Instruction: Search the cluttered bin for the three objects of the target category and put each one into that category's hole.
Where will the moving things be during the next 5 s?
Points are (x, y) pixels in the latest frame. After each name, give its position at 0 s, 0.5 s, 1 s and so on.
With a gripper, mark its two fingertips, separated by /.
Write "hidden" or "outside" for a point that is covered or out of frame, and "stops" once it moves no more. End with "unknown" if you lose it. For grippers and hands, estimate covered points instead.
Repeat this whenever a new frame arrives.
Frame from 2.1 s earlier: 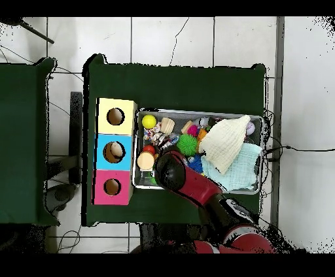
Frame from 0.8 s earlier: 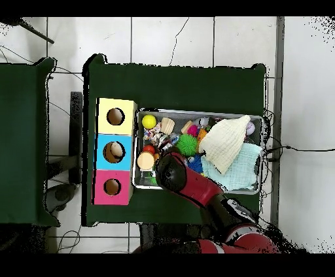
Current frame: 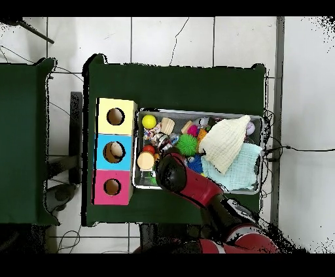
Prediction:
small grey plush toy: (173, 141) (173, 141) (174, 141) (176, 140) (176, 140) (176, 140) (176, 140) (176, 140) (178, 140) (178, 138) (179, 136)
gripper: (169, 142)/(176, 148) (169, 142)/(176, 148) (170, 142)/(177, 148) (173, 142)/(179, 149) (172, 142)/(179, 149) (172, 143)/(179, 149) (172, 143)/(179, 149) (172, 143)/(179, 149) (175, 144)/(176, 144) (176, 142)/(177, 143) (176, 139)/(177, 140)

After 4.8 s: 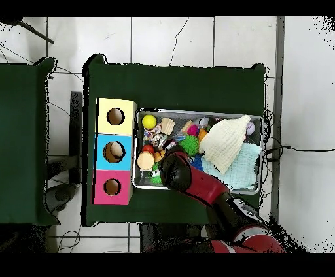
small grey plush toy: (178, 137) (180, 133) (180, 131) (181, 129) (176, 131) (167, 133) (160, 136) (153, 139) (142, 142) (132, 157) (120, 171)
gripper: (176, 142)/(177, 142) (177, 138)/(177, 138) (178, 135)/(179, 136) (181, 134)/(181, 135) (176, 135)/(177, 136) (165, 138)/(166, 139) (158, 141)/(159, 142) (151, 145)/(152, 146) (140, 148)/(141, 149) (130, 162)/(131, 162) (121, 177)/(122, 178)

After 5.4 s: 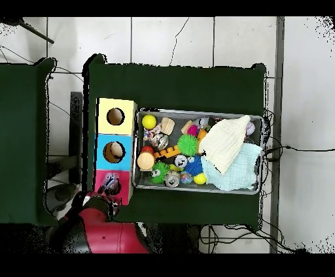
small grey plush toy: (111, 181) (108, 184) (110, 180) (112, 173) (112, 166) (108, 159) (108, 155) (113, 154) stops
gripper: (106, 188)/(107, 188) (102, 191)/(103, 191) (106, 186)/(108, 186) (107, 180)/(108, 180) (108, 171)/(109, 171) (103, 165)/(104, 165) (102, 161)/(103, 161) (110, 161)/(112, 161) (112, 159)/(113, 160) (110, 159)/(111, 160) (109, 159)/(110, 160)

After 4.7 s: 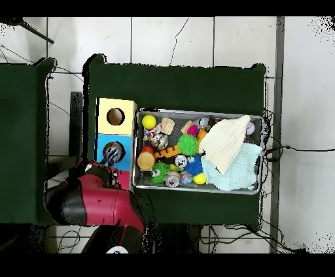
gripper: (109, 159)/(110, 160) (105, 158)/(115, 161) (105, 158)/(116, 162) (111, 151)/(122, 155) (145, 138)/(156, 143) (171, 145)/(182, 150) (176, 153)/(187, 156) (196, 153)/(207, 156) (211, 154)/(221, 158) (209, 154)/(219, 157) (212, 149)/(222, 152)

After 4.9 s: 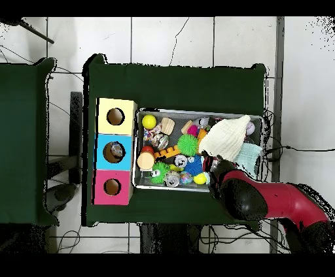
light blue cloth: (233, 167) (233, 167) (233, 167) (233, 167) (233, 167) (232, 167) (231, 165) (229, 161) (228, 161) (223, 166) (215, 167)
gripper: (210, 151)/(220, 154) (218, 144)/(228, 146) (220, 138)/(231, 139) (212, 144)/(223, 144) (218, 149)/(228, 149) (230, 157)/(240, 157) (222, 153)/(232, 151) (224, 143)/(226, 142) (227, 147)/(228, 147) (226, 157)/(226, 157) (218, 158)/(218, 158)

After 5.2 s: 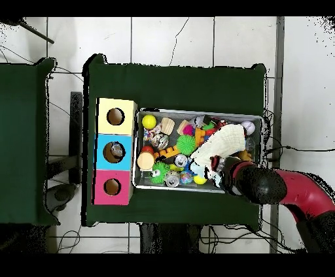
cream cloth: (218, 146) (208, 154) (188, 158) (171, 158) (157, 153) (153, 149) stops
light blue cloth: (211, 167) (201, 168) (183, 170) (169, 170) (159, 168) (158, 165) stops
gripper: (215, 159)/(216, 159) (205, 162)/(205, 162) (190, 164)/(191, 164) (174, 164)/(174, 164) (157, 162)/(157, 162) (148, 158)/(151, 158) (153, 155)/(164, 156) (172, 154)/(183, 155) (196, 150)/(206, 151) (206, 144)/(217, 144) (210, 137)/(221, 137)

